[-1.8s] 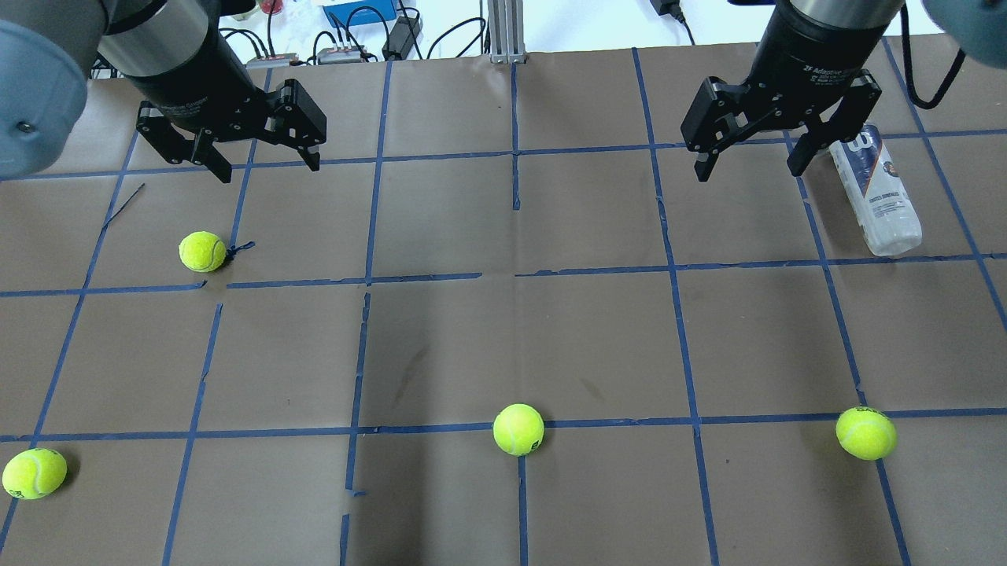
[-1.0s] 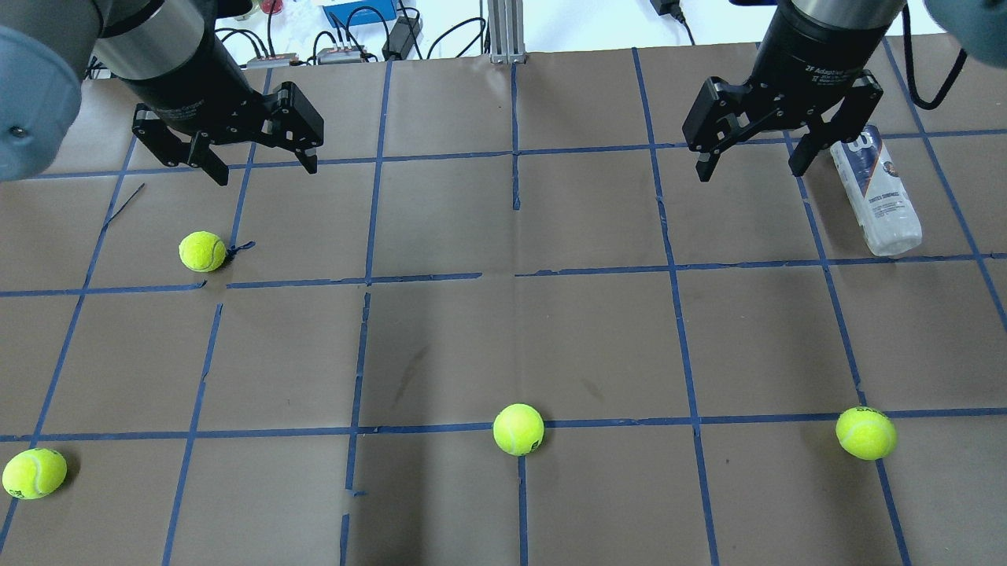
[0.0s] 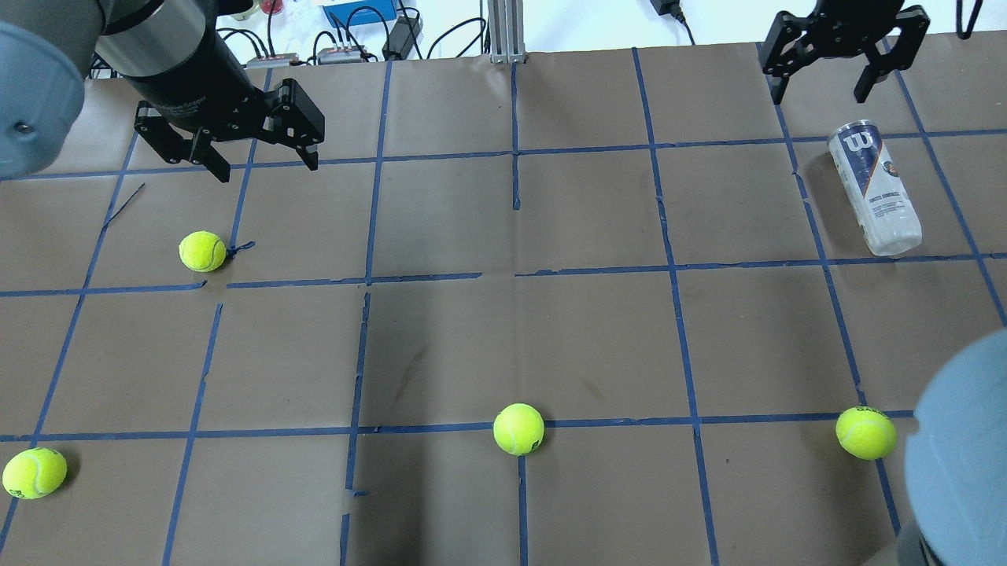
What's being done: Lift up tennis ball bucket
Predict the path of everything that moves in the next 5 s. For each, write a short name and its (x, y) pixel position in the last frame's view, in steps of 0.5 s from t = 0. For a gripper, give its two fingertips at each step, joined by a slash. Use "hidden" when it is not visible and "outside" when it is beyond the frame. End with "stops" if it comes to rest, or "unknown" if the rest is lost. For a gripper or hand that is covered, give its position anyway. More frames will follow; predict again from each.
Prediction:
Wilson tennis ball can: (875, 189) (875, 189) (875, 189) (875, 189) (874, 189) (872, 185) (866, 170) (809, 157) (705, 168) (587, 192) (535, 219)
robot's right gripper: (811, 89)/(887, 86) (850, 99)/(917, 94) (852, 111)/(914, 106) (830, 136)/(887, 132) (836, 145)/(892, 139) (835, 148)/(883, 145) (841, 129)/(872, 125) (768, 115)/(796, 106) (638, 149)/(656, 128) (547, 192)/(553, 165) (502, 219)/(502, 191)

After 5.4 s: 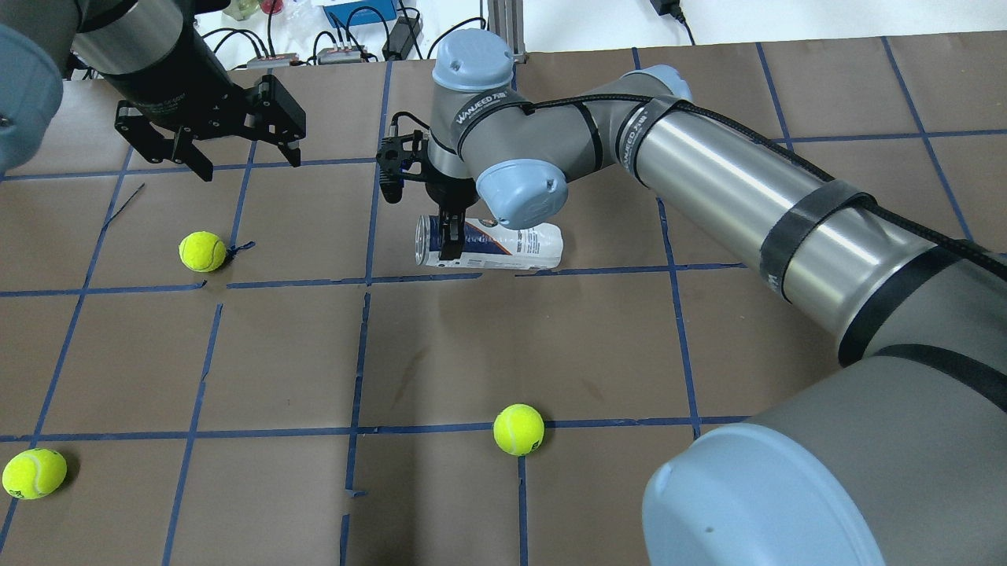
Wilson tennis ball can: (488, 244) (482, 260) (480, 272) (480, 272) (480, 272) (480, 272) (480, 272) (482, 270) (485, 260) (475, 220) (467, 192)
robot's left gripper: (214, 173)/(294, 160) (214, 171)/(294, 158) (214, 172)/(295, 158) (241, 171)/(318, 154) (308, 202)/(374, 178) (362, 228)/(415, 208) (394, 267)/(439, 250) (417, 277)/(457, 258) (439, 250)/(452, 241) (454, 198)/(456, 195) (439, 112)/(441, 109)
robot's right gripper: (450, 253)/(449, 222) (443, 280)/(444, 236) (498, 236)/(506, 191) (603, 199)/(620, 159) (715, 171)/(759, 140) (704, 176)/(781, 168) (707, 155)/(794, 151) (715, 120)/(804, 115) (717, 127)/(809, 127) (704, 153)/(792, 155) (705, 153)/(793, 156)

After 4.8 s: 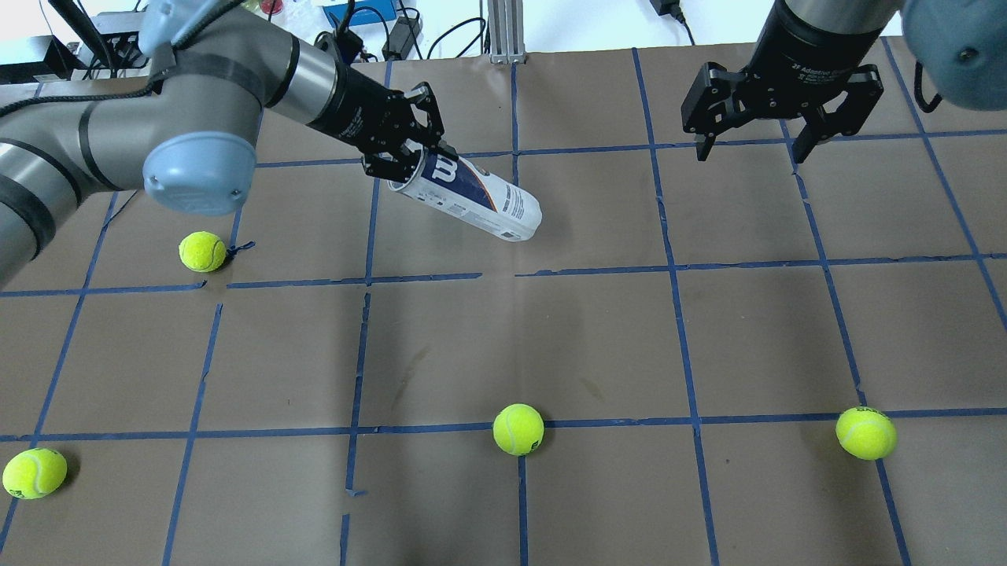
Wilson tennis ball can: (467, 192) (456, 168) (437, 132) (432, 137) (427, 141) stops
robot's left gripper: (451, 158)/(453, 156) (434, 94)/(437, 92) (438, 99)/(441, 100) (444, 122)/(447, 123) (436, 116)/(462, 121) (369, 90)/(438, 99) (251, 164)/(331, 161) (221, 188)/(302, 181) (221, 185)/(302, 177) (222, 176)/(302, 168) (224, 163)/(304, 156)

